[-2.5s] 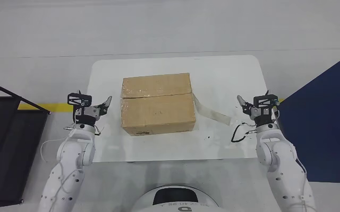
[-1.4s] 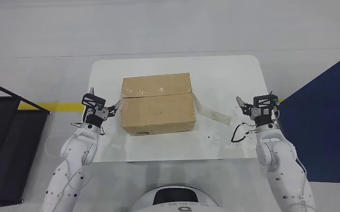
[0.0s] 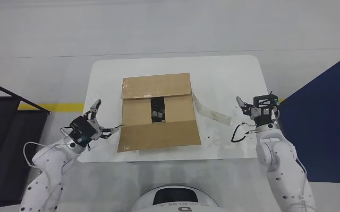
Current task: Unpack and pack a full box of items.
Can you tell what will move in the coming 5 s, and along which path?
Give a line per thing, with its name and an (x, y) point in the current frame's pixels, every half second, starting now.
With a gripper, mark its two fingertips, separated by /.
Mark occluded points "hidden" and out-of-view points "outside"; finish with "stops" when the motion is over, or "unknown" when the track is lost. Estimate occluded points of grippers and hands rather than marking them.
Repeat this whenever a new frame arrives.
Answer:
robot's left gripper: (98, 98)/(124, 126) (54, 81)/(93, 94) (50, 81)/(90, 90) stops
robot's right gripper: (235, 97)/(269, 92) (235, 97)/(269, 92) (235, 97)/(270, 91) (223, 95)/(256, 83) (217, 95)/(250, 81) (189, 97)/(213, 73) (191, 78)/(203, 67) (187, 65)/(198, 55) (177, 61)/(200, 45) (179, 103)/(195, 74) (168, 85)/(185, 58)

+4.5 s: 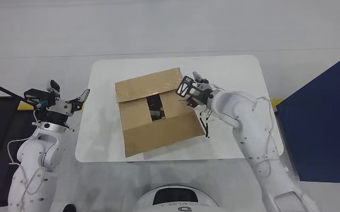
cardboard box: (156, 110) (155, 106) (154, 102) (154, 101) (153, 100) (152, 98) (152, 97) (155, 100) (159, 104) stops
robot's left gripper: (50, 81)/(90, 90) (50, 81)/(90, 90) (50, 81)/(90, 90) (65, 63)/(104, 79) (97, 54)/(125, 73) (102, 58)/(128, 74) (89, 48)/(119, 65) (92, 60)/(119, 75) (101, 58)/(126, 75) (107, 53)/(132, 72) (89, 50)/(117, 67)
robot's right gripper: (179, 103)/(195, 74) (168, 85)/(185, 58) (160, 47)/(179, 28) (152, 52)/(173, 30) (165, 70)/(188, 44) (185, 82)/(211, 58) (188, 84)/(214, 59) (190, 85)/(215, 62) (204, 92)/(228, 72) (193, 117)/(208, 91) (201, 112)/(220, 87)

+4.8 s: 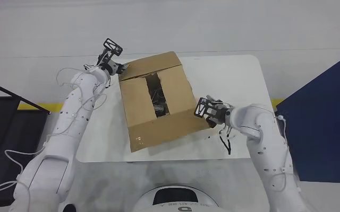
robot's left gripper: (104, 48)/(130, 66) (86, 73)/(111, 90) (109, 70)/(131, 90) (104, 53)/(127, 75) (150, 71)/(156, 102) (173, 68)/(179, 102) (203, 69)/(201, 103) (188, 38)/(201, 76) (82, 48)/(117, 70) (90, 66)/(118, 87) (102, 72)/(126, 93)
robot's right gripper: (197, 126)/(208, 97) (201, 100)/(223, 78) (191, 110)/(207, 85) (198, 116)/(215, 90) (210, 115)/(232, 91) (214, 117)/(236, 95) (249, 128)/(275, 107) (244, 120)/(273, 98) (226, 109)/(253, 84) (181, 114)/(194, 80) (164, 105)/(172, 75)

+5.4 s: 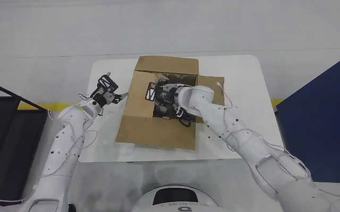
robot's left gripper: (107, 72)/(129, 94) (107, 66)/(131, 88) (57, 80)/(90, 90) (88, 73)/(116, 91) (90, 73)/(117, 91) (83, 73)/(112, 90) (50, 80)/(84, 92) (60, 63)/(92, 81) stops
robot's right gripper: (152, 104)/(160, 75) (139, 91)/(155, 61) (116, 97)/(126, 63) (158, 95)/(167, 62) (156, 100)/(165, 71) (129, 90)/(144, 59) (112, 100)/(121, 69) (114, 107)/(125, 72) (137, 113)/(150, 77) (158, 105)/(178, 87) (166, 95)/(178, 89)

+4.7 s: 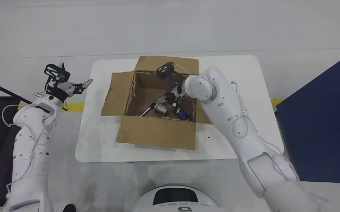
dark cylindrical cup: (171, 98) (171, 98) (171, 98) (168, 98) (161, 92) (165, 92) (241, 98) (257, 103) (252, 112) (248, 119) (249, 120)
robot's right gripper: (158, 102)/(178, 87) (171, 94)/(180, 91) (172, 95)/(178, 93) (174, 96)/(174, 95) (164, 87)/(164, 87) (171, 86)/(171, 86) (249, 97)/(249, 97) (265, 104)/(265, 104) (259, 110)/(260, 110) (256, 118)/(256, 118) (256, 118)/(257, 119)

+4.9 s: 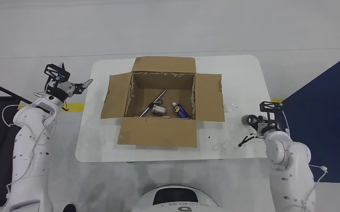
robot's right gripper: (256, 118)/(257, 118) (251, 115)/(263, 116) (236, 117)/(264, 113) (212, 115)/(240, 100) (157, 105)/(184, 86) (154, 103)/(181, 84) (155, 104)/(181, 88) (168, 105)/(184, 97) (168, 109)/(189, 99) (158, 111)/(182, 97) (161, 111)/(183, 100)

